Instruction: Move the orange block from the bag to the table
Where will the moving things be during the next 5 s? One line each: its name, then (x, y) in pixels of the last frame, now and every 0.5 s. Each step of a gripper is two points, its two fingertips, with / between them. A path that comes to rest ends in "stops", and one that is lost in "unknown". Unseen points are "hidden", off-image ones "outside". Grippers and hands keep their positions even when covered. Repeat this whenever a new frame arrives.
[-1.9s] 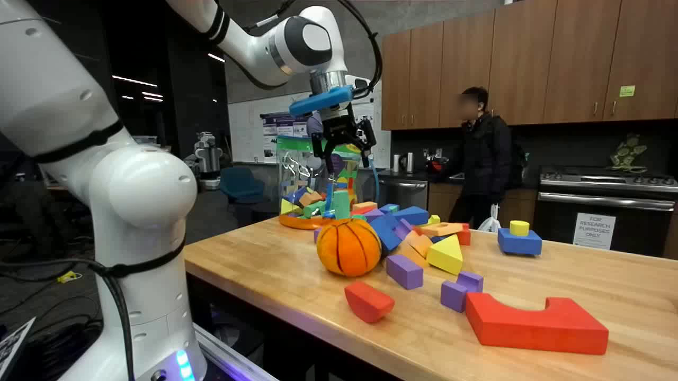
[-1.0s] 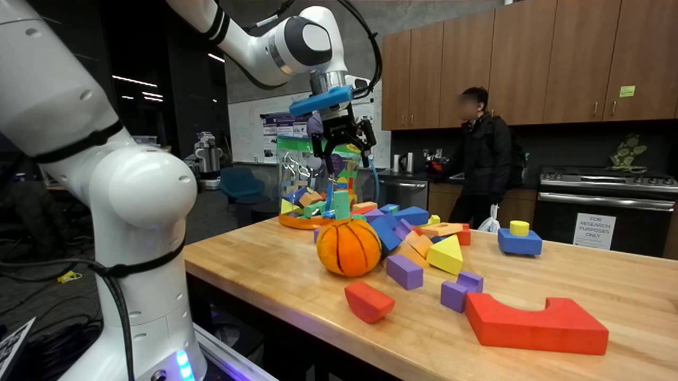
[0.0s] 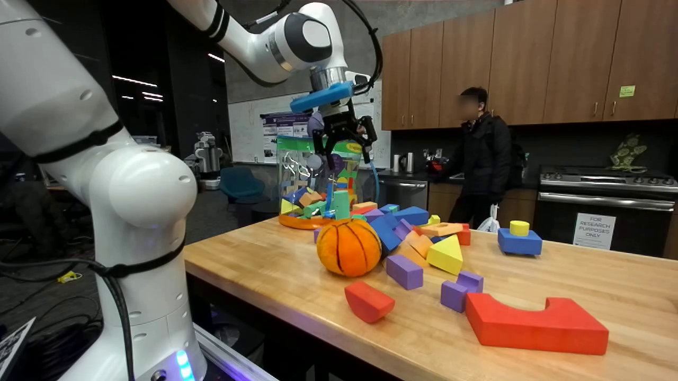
gripper: (367, 166)/(334, 172) (376, 126)/(345, 137) (367, 80)/(340, 98) (353, 83)/(330, 101) (338, 99)/(317, 115) (340, 98)/(319, 115) (340, 98)/(319, 115) (340, 98)/(319, 115) (340, 98)/(320, 115) (347, 95)/(328, 111) (336, 125)/(316, 136)

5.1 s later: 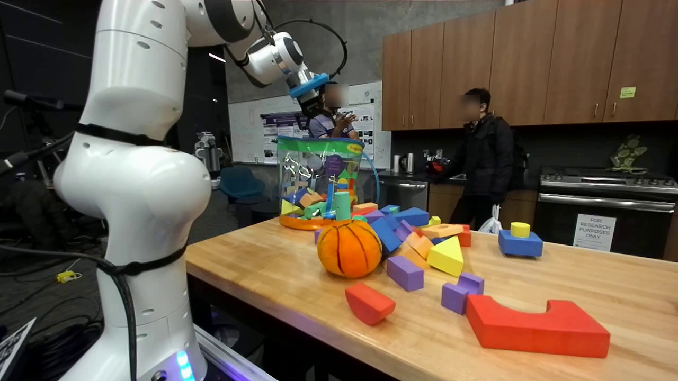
gripper: (335, 127)/(314, 138) (327, 134)/(305, 139) (326, 141)/(303, 144) (324, 144)/(302, 147) (323, 143)/(300, 147) (324, 140)/(302, 145) (327, 128)/(303, 133) stops

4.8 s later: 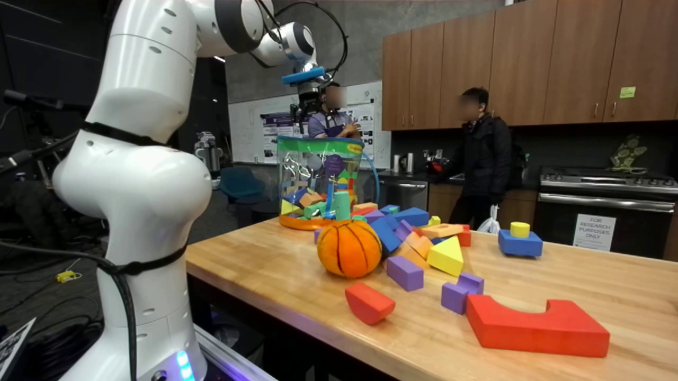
gripper: (327, 129)/(303, 134) (327, 129)/(303, 134) (328, 130)/(304, 135) (332, 138)/(309, 143) (336, 161)/(315, 165) (337, 170)/(315, 174) (338, 176)/(317, 180) (341, 179)/(322, 182) (338, 179)/(320, 182) (337, 182)/(319, 185) (334, 200)/(315, 201)

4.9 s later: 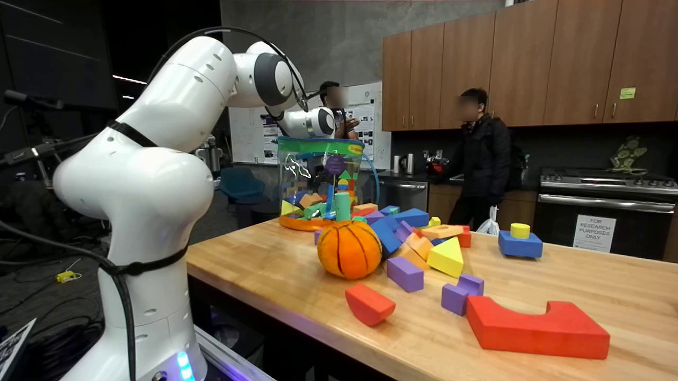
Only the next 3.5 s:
orange foam block: hidden hidden hidden hidden (328, 190) (337, 159) (346, 134) (357, 120)
gripper: (334, 197)/(316, 199) (335, 201)/(318, 202) (335, 201)/(323, 202) (334, 202)/(327, 203) (336, 190)/(328, 192) (343, 156)/(335, 160) (352, 127)/(345, 133) (365, 114)/(358, 120)

